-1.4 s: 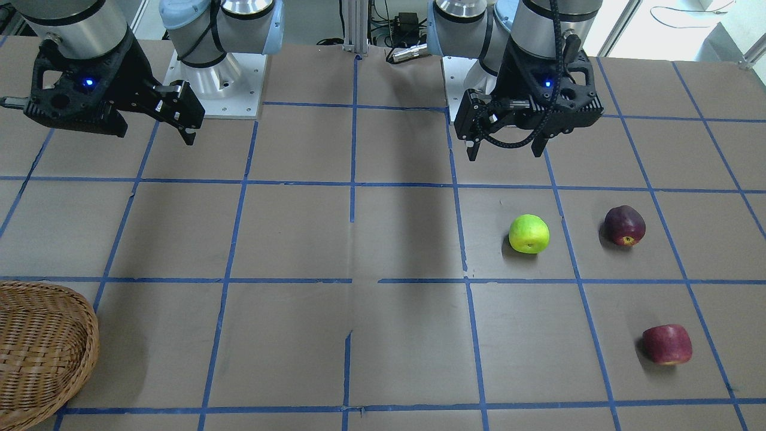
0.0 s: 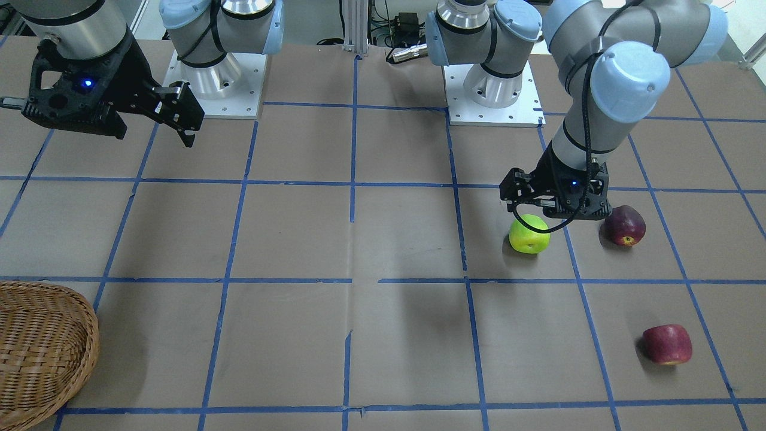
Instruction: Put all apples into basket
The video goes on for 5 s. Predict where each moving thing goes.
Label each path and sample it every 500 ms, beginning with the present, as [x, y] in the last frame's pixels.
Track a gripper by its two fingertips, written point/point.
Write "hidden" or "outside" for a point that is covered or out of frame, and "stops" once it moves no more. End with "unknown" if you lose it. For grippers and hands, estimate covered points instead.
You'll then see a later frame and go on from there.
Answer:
green apple: [529, 233] [527, 237] [526, 241] [484, 251] [426, 263] [368, 275] [360, 275] [360, 274] [360, 274] [360, 274] hidden
robot's left gripper: [558, 209]/[511, 207] [552, 224]/[511, 219] [544, 236]/[508, 233] [509, 247]/[475, 252] [399, 256]/[368, 271] [377, 262]/[341, 278] [431, 259]/[389, 272] [563, 246]/[511, 247] [652, 237]/[600, 227] [668, 239]/[623, 226] [645, 231]/[606, 218]
robot's right gripper: [190, 143]/[127, 136] [190, 144]/[127, 137] [193, 152]/[132, 145] [198, 160]/[139, 153] [198, 171]/[140, 164] [200, 229]/[143, 222] [252, 251]/[198, 253] [353, 236]/[306, 251] [380, 243]/[339, 259] [381, 263]/[343, 278] [340, 266]/[298, 279]

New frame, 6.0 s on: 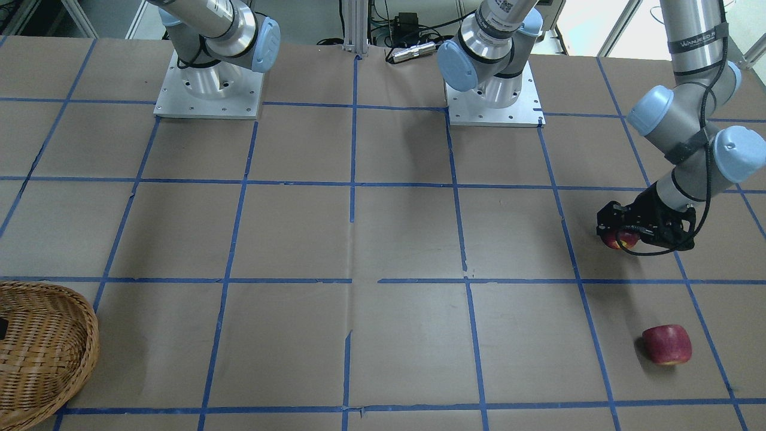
dark purple apple: [620, 231] [532, 244] [443, 256] [386, 271] [374, 283] [372, 277] [370, 271] [371, 270] [372, 271] [373, 272] [360, 276]
red apple: [667, 345] [667, 345] [667, 345] [667, 345] [667, 345] [667, 345] [667, 345] [667, 345] [667, 345] [667, 345] [631, 327]
robot's left gripper: [627, 239]/[597, 233] [574, 252]/[542, 253] [457, 255]/[430, 269] [385, 263]/[361, 287] [371, 257]/[350, 287] [447, 265]/[416, 292] [590, 286]/[548, 297] [689, 336]/[638, 328] [703, 351]/[655, 338] [690, 351]/[645, 339] [673, 336]/[638, 332]
robot's right gripper: outside outside outside [20, 295]/outside [145, 271]/[84, 294] [280, 240]/[235, 273] [338, 236]/[294, 260] [371, 255]/[328, 266] [391, 261]/[349, 267] [394, 260]/[352, 264] [391, 265]/[352, 267]

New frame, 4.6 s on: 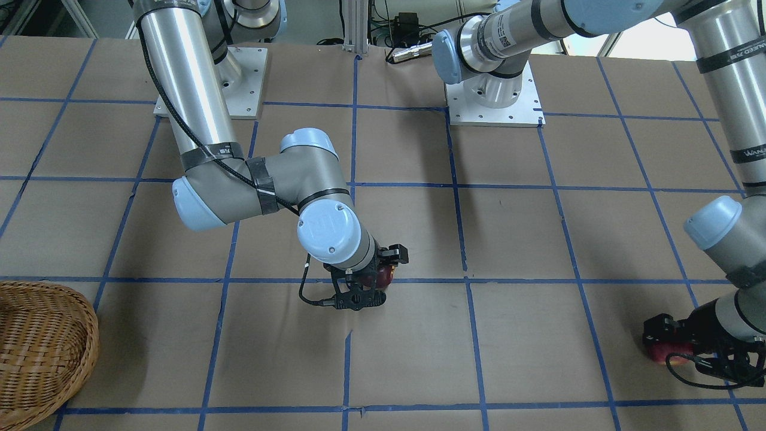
dark purple apple: [373, 272] [358, 277] [299, 286] [129, 307] [37, 326] [5, 345] [1, 350] [2, 353] stops
red apple: [667, 345] [625, 324] [560, 306] [439, 295] [375, 285] [354, 276] [353, 273] [355, 272] [358, 271] [358, 271] [292, 286]
robot's left gripper: [689, 351]/[645, 339] [668, 332]/[633, 329] [579, 299]/[548, 307] [445, 290]/[412, 305] [378, 265]/[346, 278] [384, 254]/[342, 268] [455, 206]/[404, 209] [510, 159]/[453, 153] [530, 149]/[473, 144] [553, 156]/[494, 156] [556, 170]/[495, 171]
robot's right gripper: [393, 260]/[352, 264] [390, 266]/[351, 268] [331, 280]/[287, 276] [150, 311]/[99, 301] [35, 332]/outside [3, 339]/outside [55, 319]/outside [234, 284]/[177, 301] [354, 260]/[309, 276] [375, 248]/[335, 263] [372, 259]/[337, 272]

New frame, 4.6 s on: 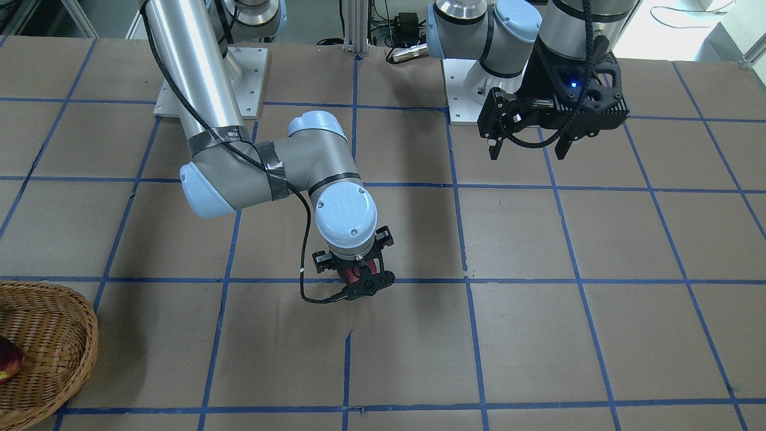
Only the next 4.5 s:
red apple: [358, 271] [282, 288] [205, 306] [128, 324] [51, 343] [30, 345] [32, 340] stops
robot's left gripper: [554, 158]/[494, 158] [555, 171]/[495, 173] [554, 172]/[493, 173] [553, 172]/[492, 174] [552, 172]/[491, 173] [552, 171]/[491, 173] stops
robot's right gripper: [374, 248]/[334, 263] [370, 261]/[338, 273] [297, 279]/[257, 285] [122, 311]/[74, 312] [62, 335]/[16, 336] [59, 314]/[1, 316] [84, 244]/[18, 248] [174, 157]/[112, 157] [200, 138]/[140, 135] [201, 134]/[142, 131]

